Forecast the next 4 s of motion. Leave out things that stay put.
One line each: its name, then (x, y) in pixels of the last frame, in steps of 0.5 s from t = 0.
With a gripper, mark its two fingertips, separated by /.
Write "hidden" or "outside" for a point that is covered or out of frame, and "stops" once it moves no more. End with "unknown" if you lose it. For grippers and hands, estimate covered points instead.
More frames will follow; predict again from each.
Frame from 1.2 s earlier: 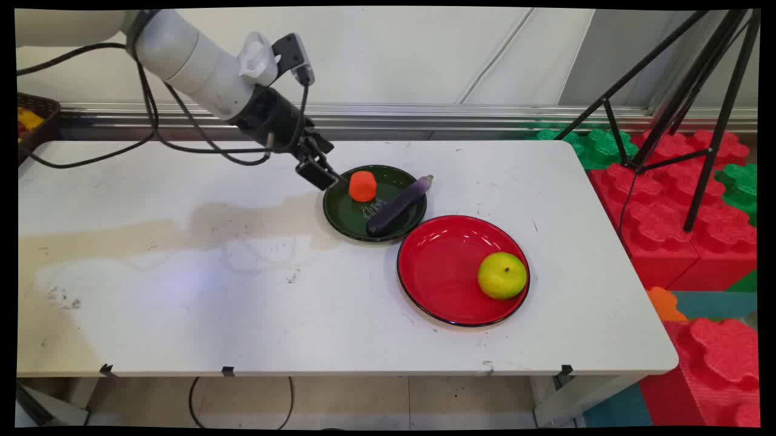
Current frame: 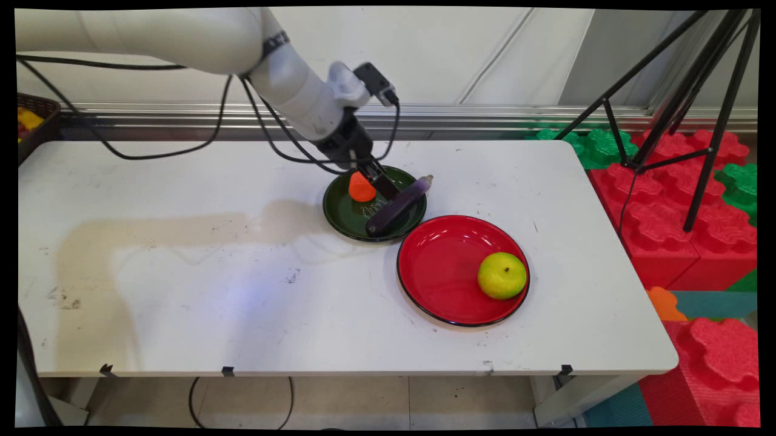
purple eggplant: (398, 206) (398, 206) (398, 206) (397, 205) (392, 198) (370, 185) (333, 203) (311, 239) (307, 270)
robot gripper: (393, 200)/(396, 190) (405, 217)/(398, 201) (409, 221)/(395, 203) (406, 217)/(393, 202) (395, 205)/(386, 194) (371, 193)/(363, 182) (330, 213)/(326, 199) (305, 251)/(304, 235) (304, 284)/(302, 265)

